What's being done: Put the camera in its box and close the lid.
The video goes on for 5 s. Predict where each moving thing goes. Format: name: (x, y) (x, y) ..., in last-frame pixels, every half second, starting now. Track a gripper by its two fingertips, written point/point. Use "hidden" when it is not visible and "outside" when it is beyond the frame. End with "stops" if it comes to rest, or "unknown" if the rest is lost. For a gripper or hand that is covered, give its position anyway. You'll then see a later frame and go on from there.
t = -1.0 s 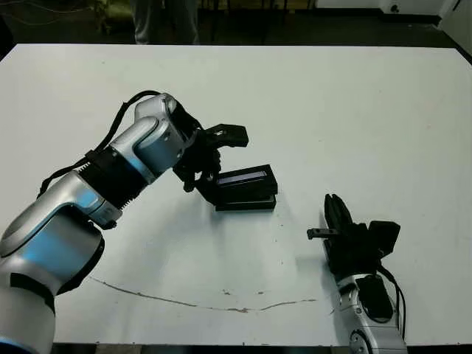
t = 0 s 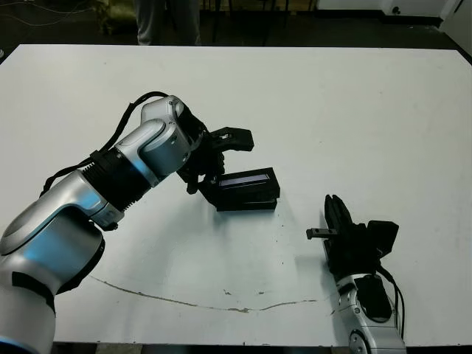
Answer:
left gripper: (222, 207)/(220, 184) (223, 207)/(221, 184) (224, 207)/(222, 184) (226, 223)/(225, 181) (234, 214)/(231, 161) (251, 169)/(242, 117) (235, 152)/(225, 111) (198, 152)/(190, 129) (160, 153)/(155, 148) (154, 152)/(149, 150) (152, 151)/(148, 149)
right gripper: (327, 195)/(334, 195) (326, 197)/(333, 197) (326, 198)/(333, 198) (326, 196)/(332, 196) (326, 194)/(332, 194) (326, 192)/(333, 192) (313, 181)/(320, 181) (290, 164)/(298, 163) (268, 147)/(275, 144) (260, 159)/(267, 157) (267, 173)/(273, 171)

